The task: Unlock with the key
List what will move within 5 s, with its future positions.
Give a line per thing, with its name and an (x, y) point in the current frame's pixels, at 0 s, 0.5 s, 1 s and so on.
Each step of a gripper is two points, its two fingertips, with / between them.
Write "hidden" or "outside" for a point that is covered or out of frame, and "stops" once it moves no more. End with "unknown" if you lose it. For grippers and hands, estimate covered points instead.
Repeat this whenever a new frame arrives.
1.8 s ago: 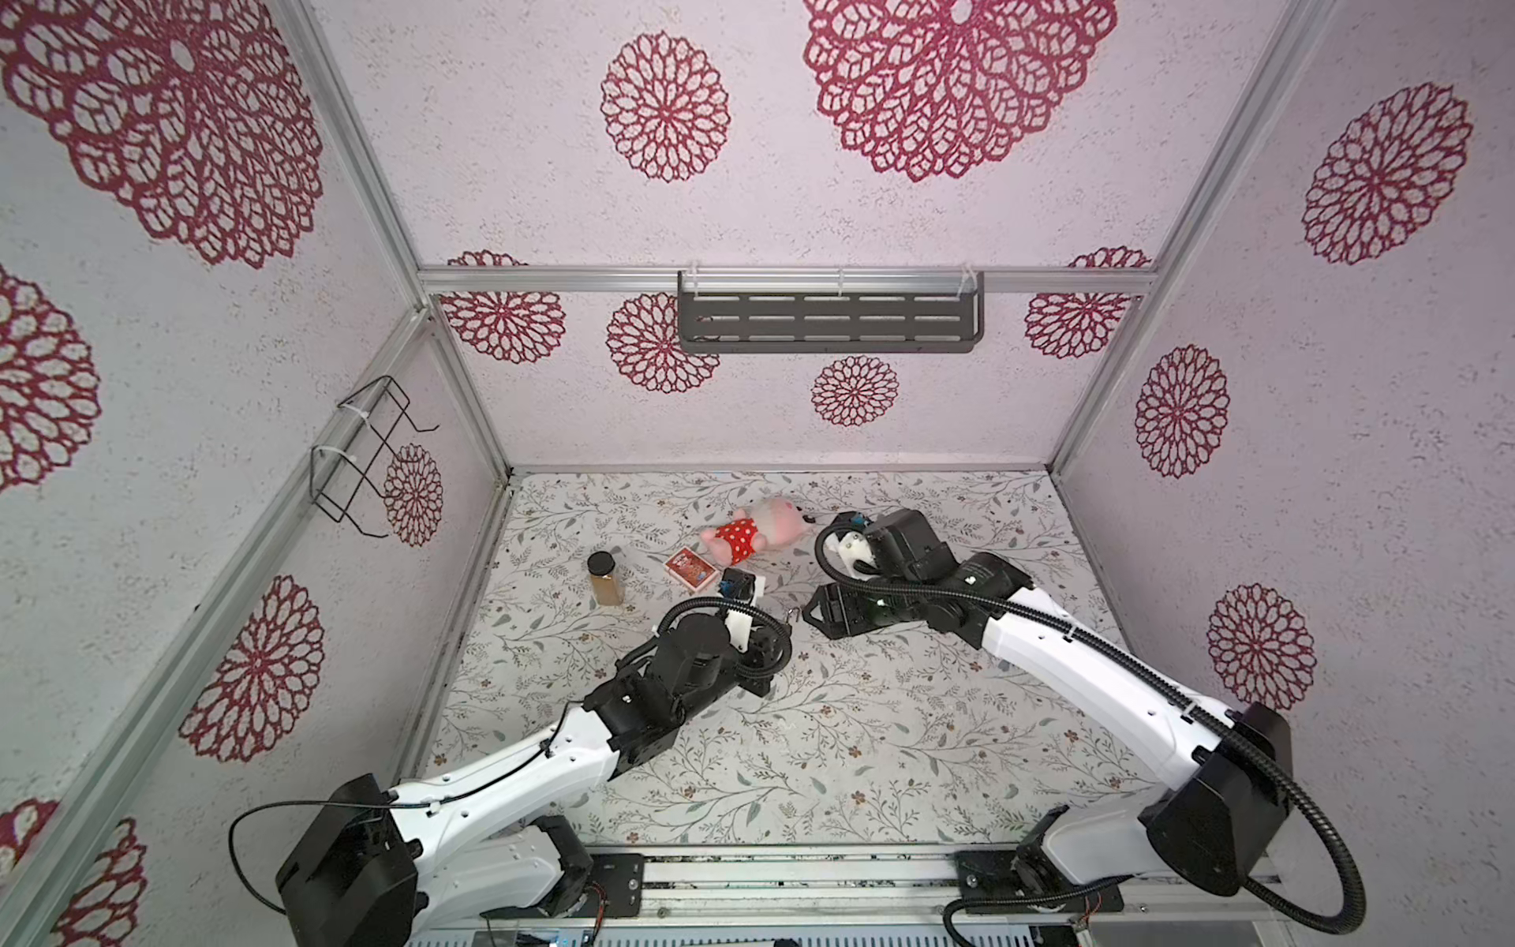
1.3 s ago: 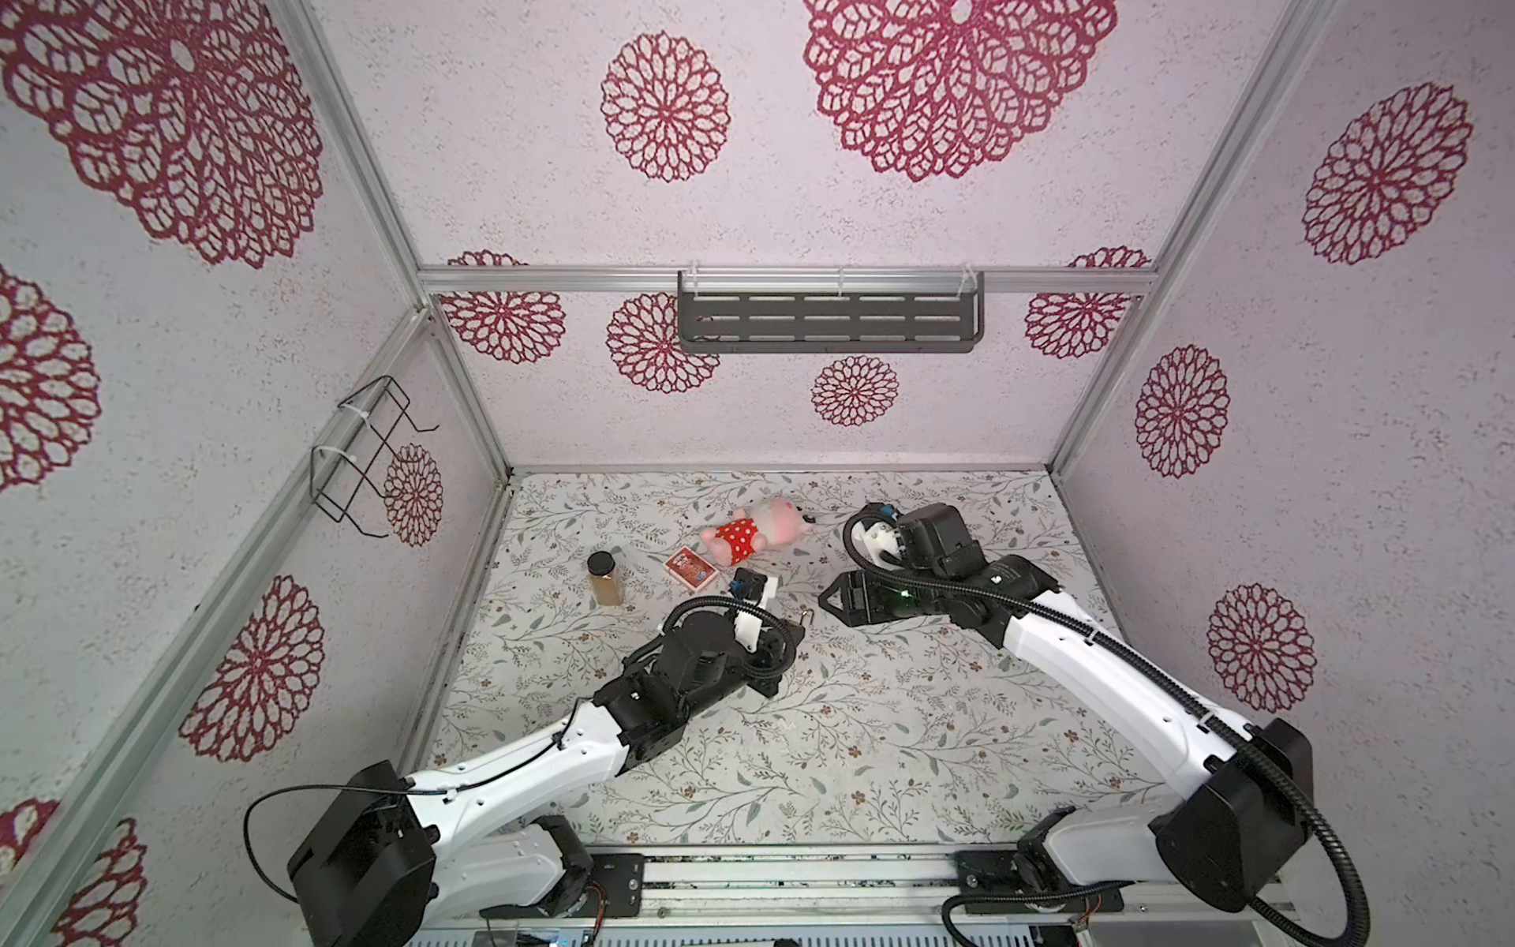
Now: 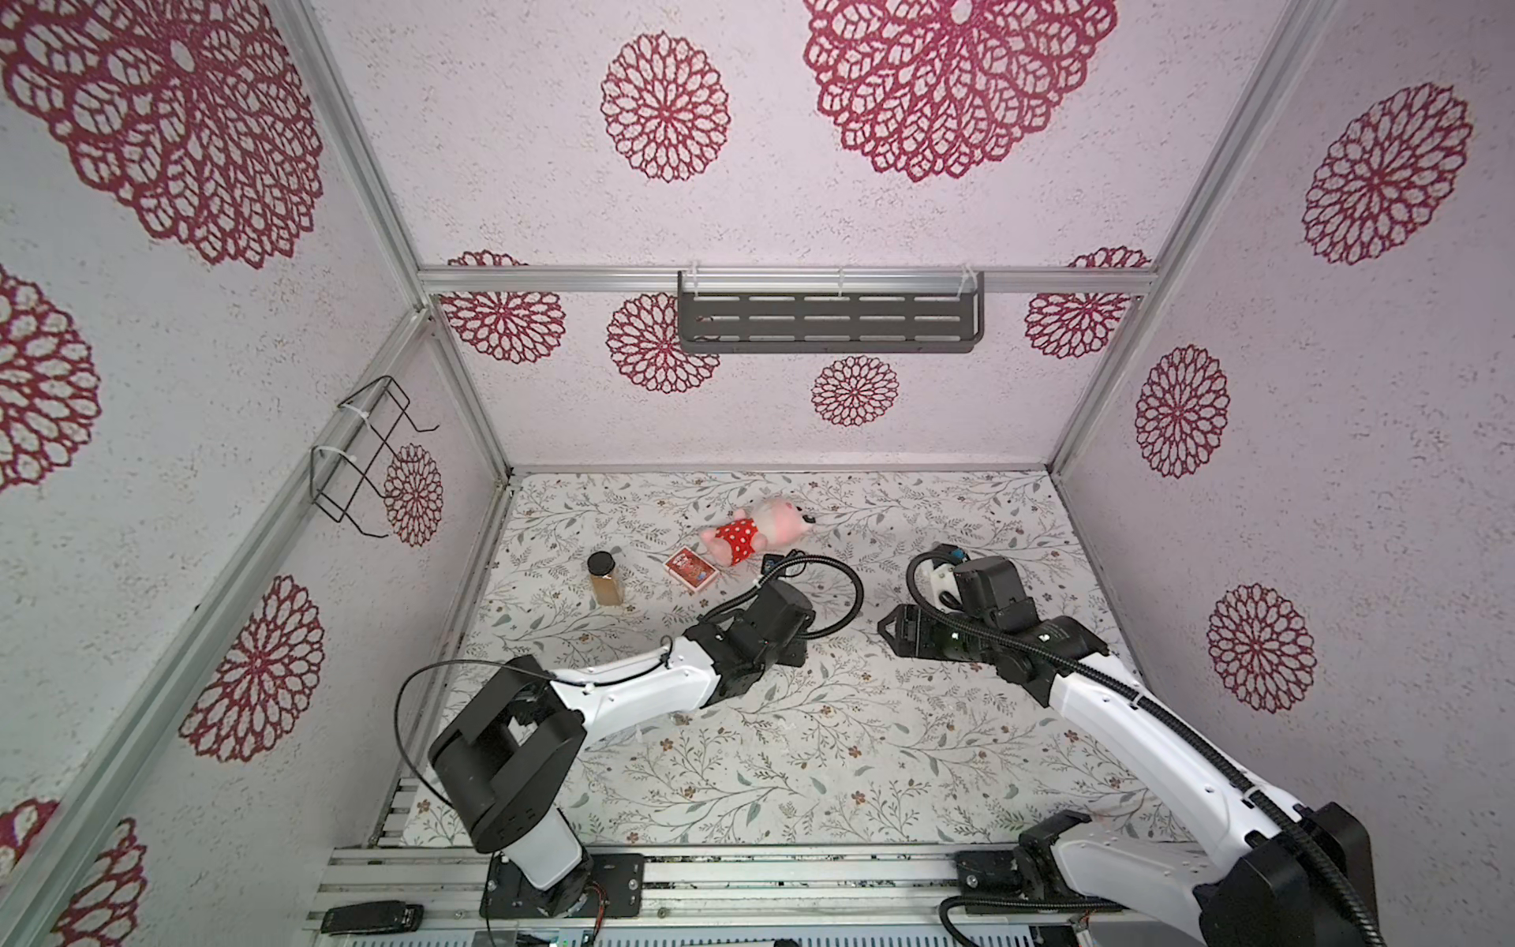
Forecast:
robot's left gripper: (778, 621)/(793, 623) (769, 635)/(784, 636) (761, 644)/(790, 644) (691, 615)/(729, 601) (596, 666)/(635, 635) (587, 686)/(625, 652) (587, 693)/(623, 657) (587, 699)/(624, 663) (588, 697)/(624, 660) (613, 679)/(646, 642) (638, 658)/(667, 626)
robot's right gripper: (880, 627)/(919, 631) (884, 630)/(923, 635) (881, 633)/(920, 637) (801, 663)/(839, 654) (692, 713)/(722, 692) (681, 715)/(695, 700) (678, 714)/(686, 705) (677, 714)/(678, 712) (687, 714)/(688, 712) (699, 681)/(700, 680) (724, 653)/(725, 652)

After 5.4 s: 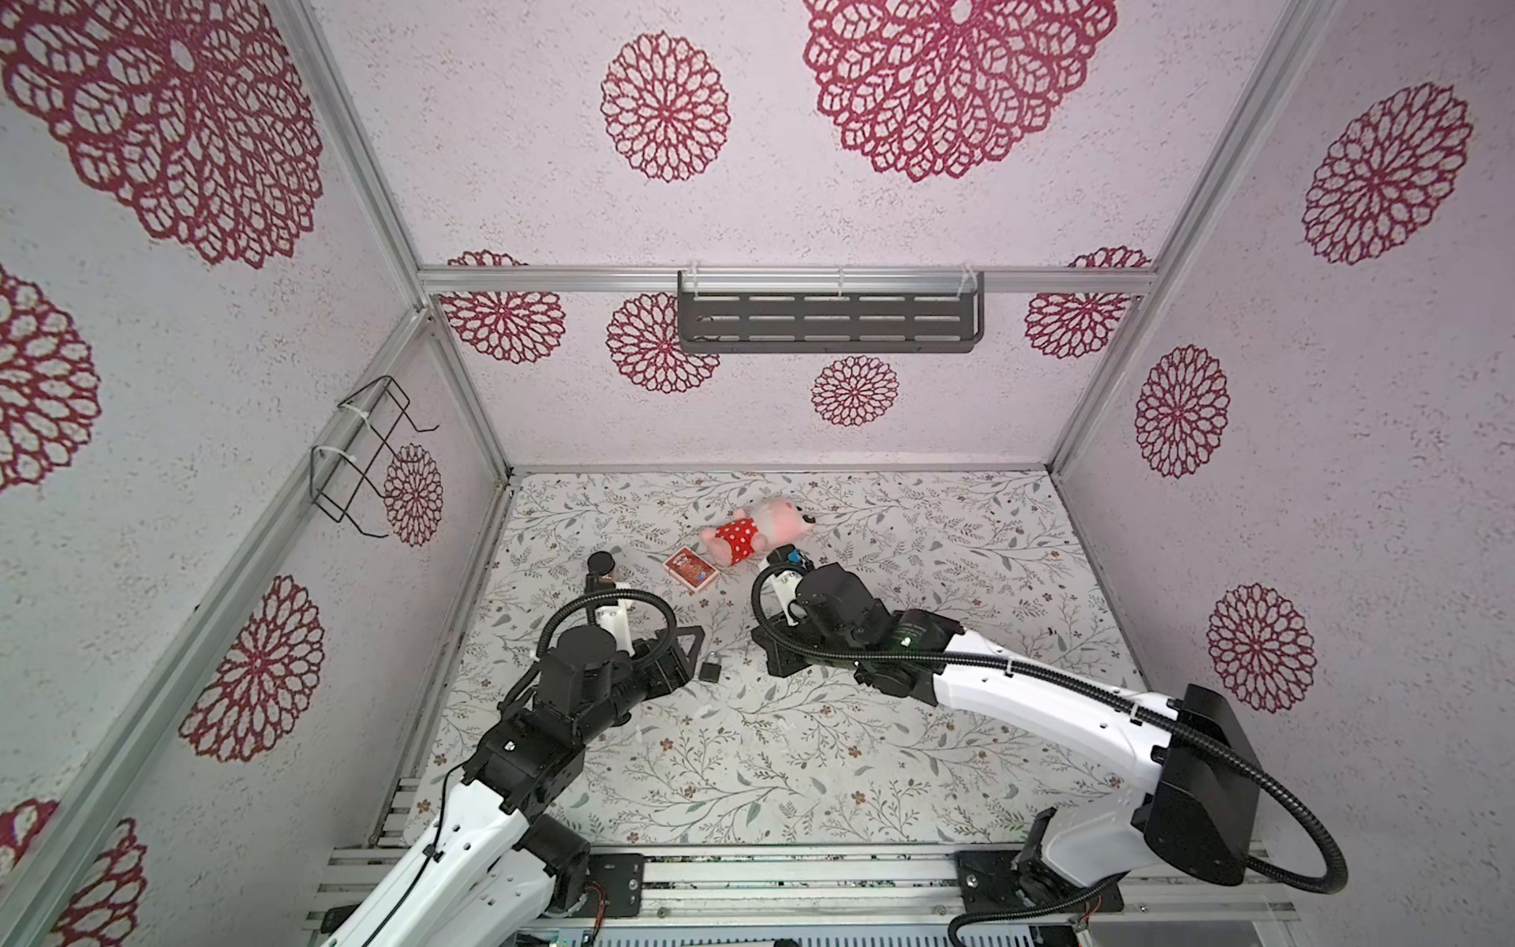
robot's left gripper: (671, 644)/(704, 633) (732, 637)/(769, 655) (759, 629)/(787, 652) (771, 628)/(785, 640) (776, 630)/(780, 633) (787, 624)/(789, 626) (795, 621)/(797, 624) (804, 634)/(805, 637) (805, 633)/(806, 635) (804, 633)/(806, 636) (795, 615)/(813, 641)
robot's right gripper: (755, 634)/(756, 633) (779, 616)/(780, 616) (779, 619)/(780, 618) (777, 612)/(779, 612) (782, 617)/(783, 617) (793, 610)/(804, 608) (790, 616)/(803, 601) (790, 617)/(797, 606) (792, 618)/(795, 613) (794, 614)/(795, 613) (795, 602)/(796, 601)

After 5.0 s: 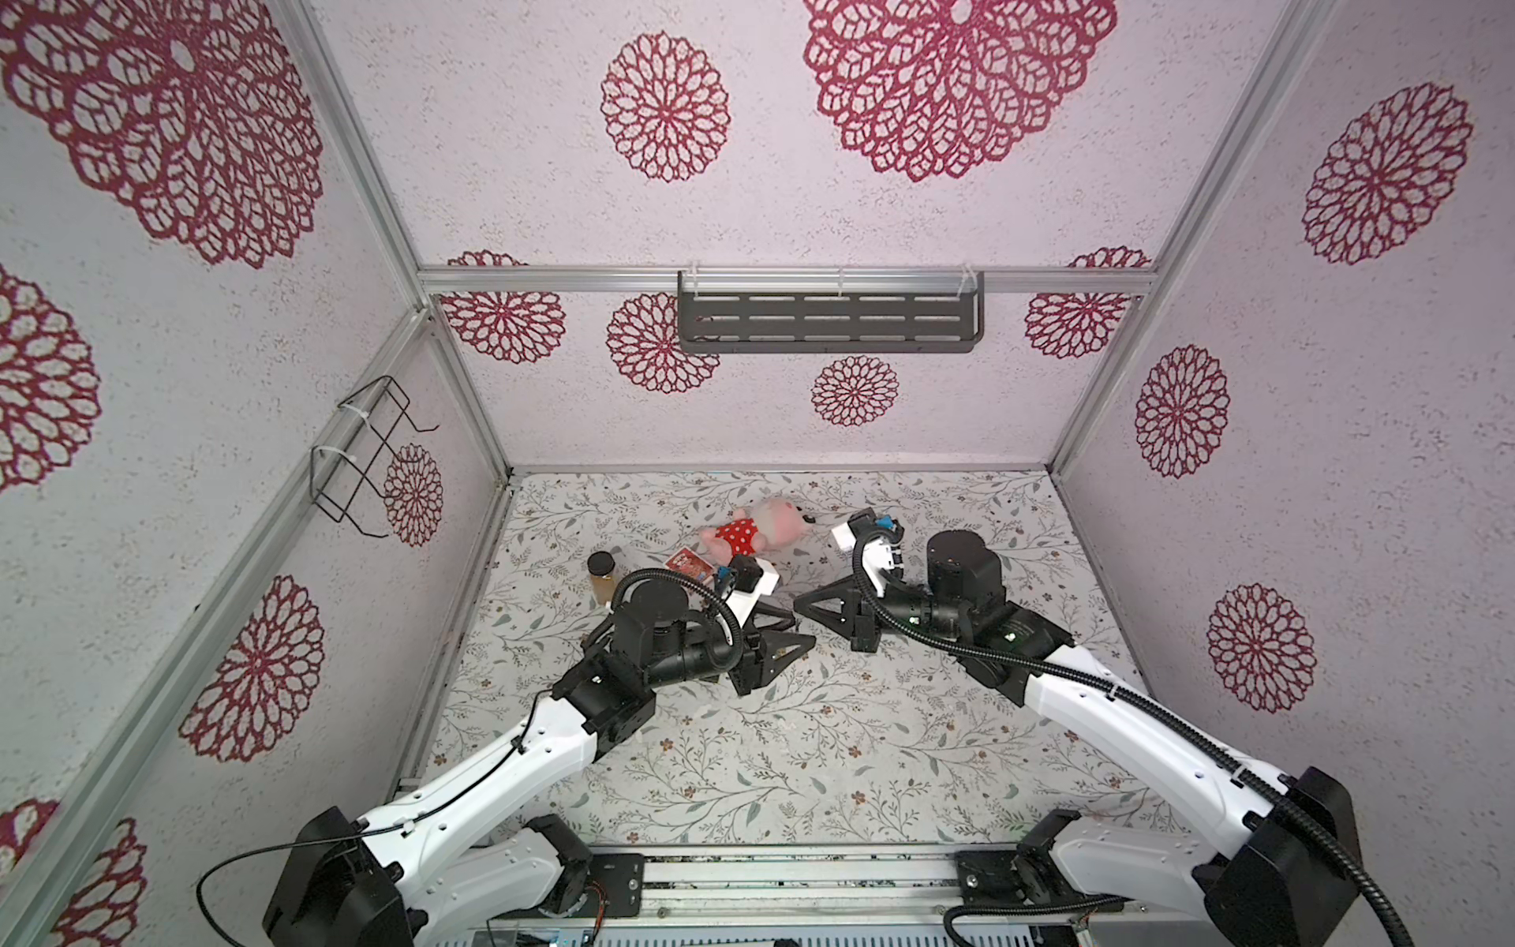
small silver key: (791, 606) (799, 588) (802, 570) (802, 564) (807, 561) (819, 561) (808, 612) (802, 625) (800, 625) (801, 627) (801, 638)
robot's left gripper: (797, 617)/(813, 641) (743, 590)/(773, 593) (776, 590)/(789, 577) (788, 573)/(793, 565) (792, 568)/(792, 567) (778, 571)/(780, 570) (785, 610)/(787, 611) (800, 608)/(802, 609) (804, 608)/(806, 609) (805, 608)/(807, 609) (728, 605)/(763, 608)
robot's right gripper: (795, 604)/(796, 604) (804, 585)/(805, 585) (809, 563)/(809, 564) (806, 562)/(806, 562) (809, 559)/(809, 560) (823, 563)/(828, 567) (815, 614)/(820, 607) (808, 628)/(808, 623) (806, 627)/(806, 624) (806, 628)/(806, 627) (815, 645)/(815, 645)

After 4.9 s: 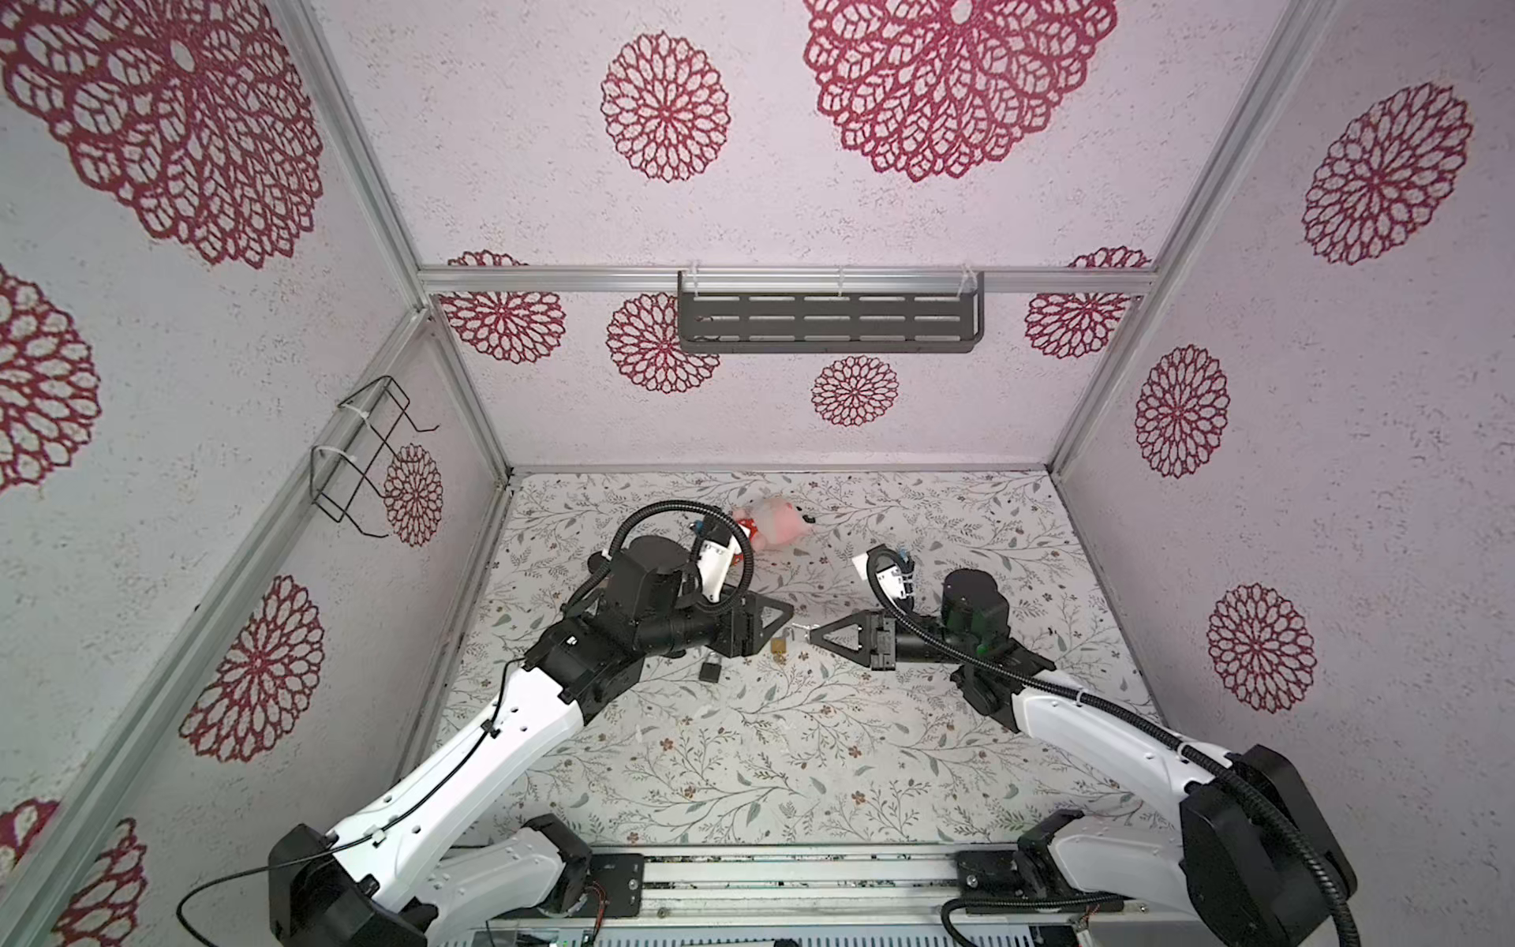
small silver key: (802, 632) (798, 656) (801, 655) (805, 654) (807, 653) (807, 653) (802, 667) (780, 668) (765, 654) (762, 645) hidden
robot's left gripper: (761, 599)/(792, 611) (691, 633)/(729, 622) (688, 656)/(729, 646) (696, 673)/(732, 668) (702, 675)/(732, 673) (707, 675)/(729, 673) (711, 651)/(732, 646) (736, 628)/(754, 615) stops
robot's right gripper: (811, 635)/(812, 635) (806, 660)/(806, 660) (814, 659)/(815, 659) (814, 657)/(815, 657) (815, 656)/(815, 657) (815, 657)/(815, 657) (817, 668)/(818, 668) (784, 676)/(785, 676) (769, 653)/(770, 653) stops

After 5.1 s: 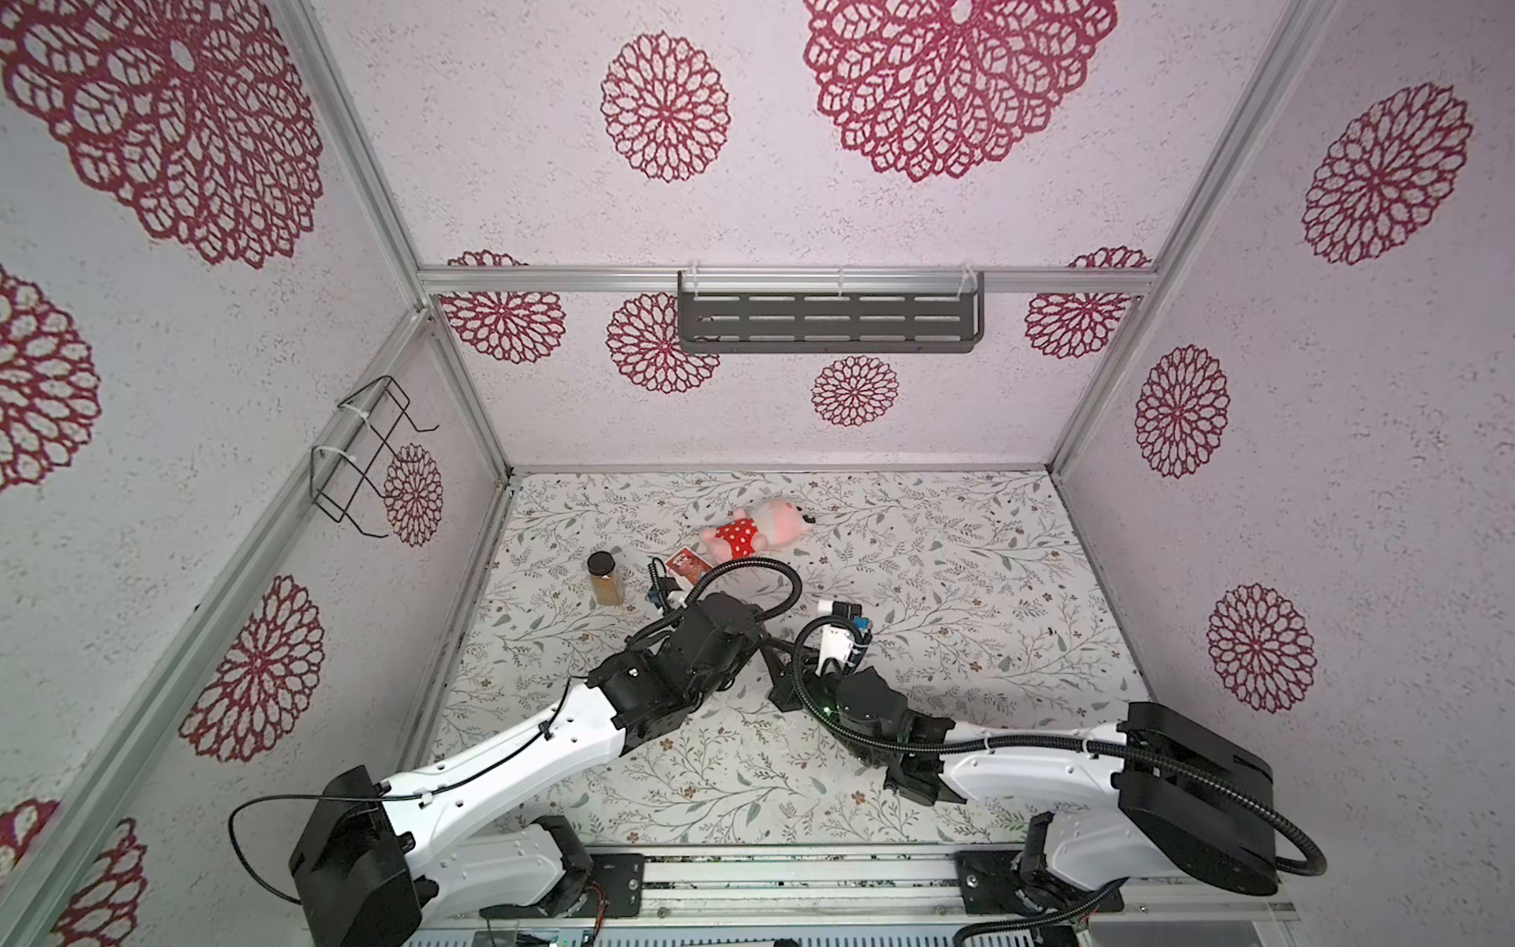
robot's left gripper: (747, 628)/(760, 612) (745, 626)/(758, 610) (747, 629)/(760, 613) (747, 628)/(760, 612) (746, 628)/(760, 612) (745, 628)/(759, 613) (747, 618)/(758, 602) (754, 608)/(762, 592) (719, 606)/(736, 597) (719, 630)/(740, 638) (732, 630)/(752, 641)
robot's right gripper: (763, 640)/(764, 640) (755, 634)/(758, 633) (769, 645)/(780, 642) (772, 635)/(779, 634) (764, 632)/(769, 631) (761, 633)/(762, 633) (760, 622)/(761, 623) (767, 612)/(767, 612) (768, 594)/(783, 594) (755, 590)/(784, 585) (742, 599)/(779, 586)

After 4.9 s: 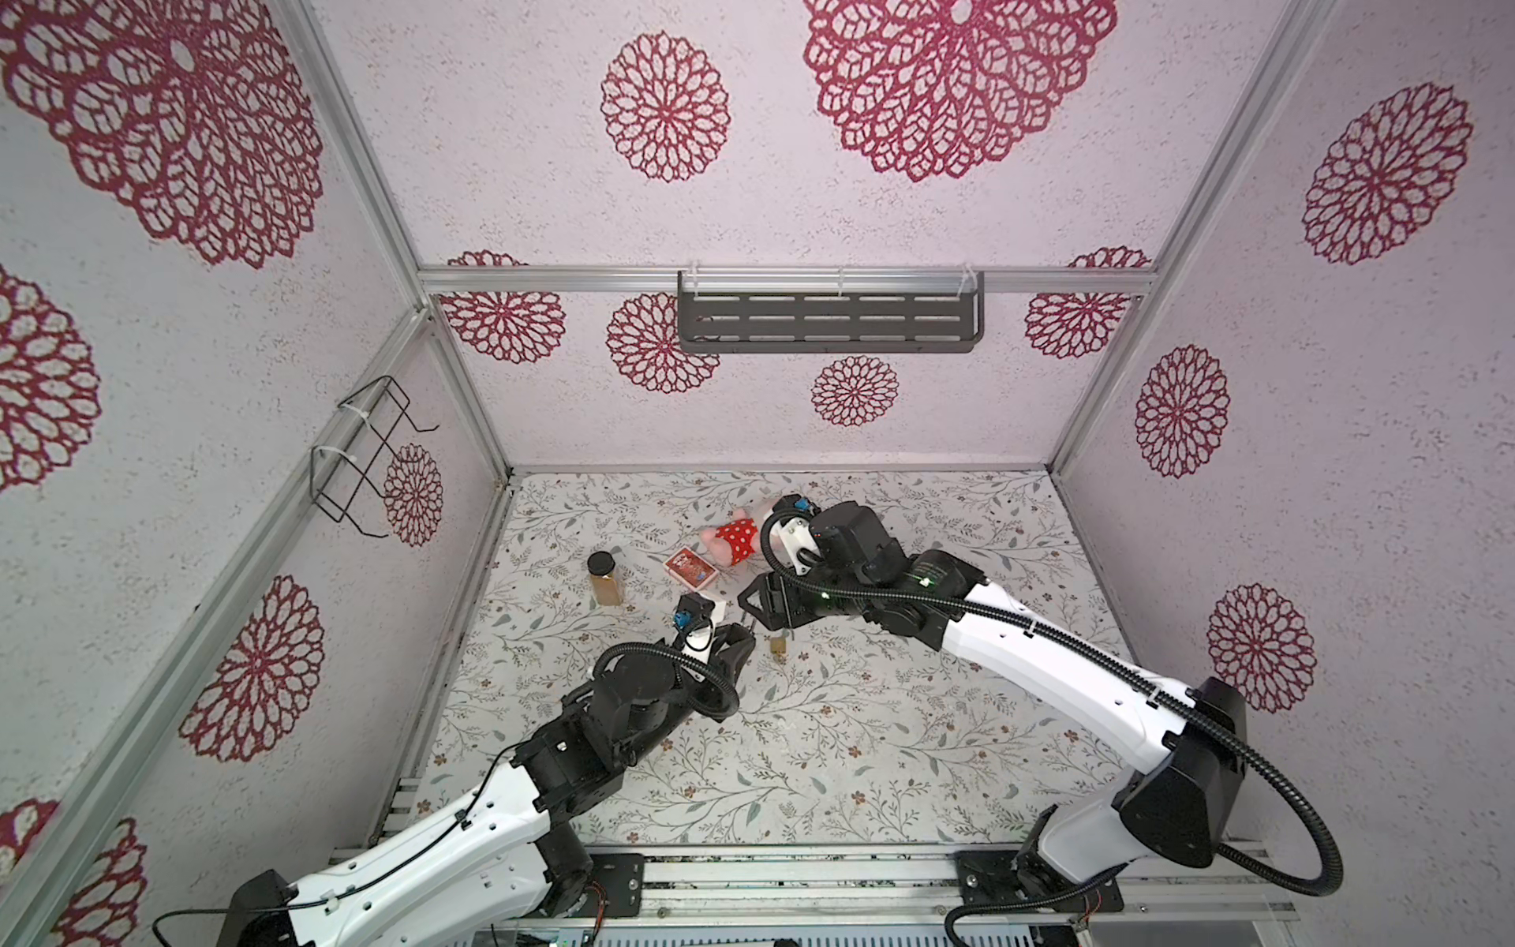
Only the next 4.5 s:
black padlock: (746, 630) (751, 635) (757, 631) (746, 635) hidden hidden (731, 715) stops
robot's left gripper: (732, 630)/(752, 641) (735, 637)/(755, 649) (738, 632)/(758, 645) (731, 630)/(751, 640) (713, 679)/(734, 681) (710, 711)/(731, 710) (705, 715)/(749, 712) (491, 615)/(552, 577) (507, 613)/(566, 592) (502, 596)/(561, 573)
robot's right gripper: (742, 599)/(778, 588) (750, 606)/(787, 589) (768, 617)/(802, 601) (789, 619)/(823, 605) (851, 625)/(891, 621) (873, 622)/(912, 624) (910, 603)/(954, 611) (1013, 626)/(1077, 649) (985, 610)/(1045, 622) (976, 600)/(1036, 608)

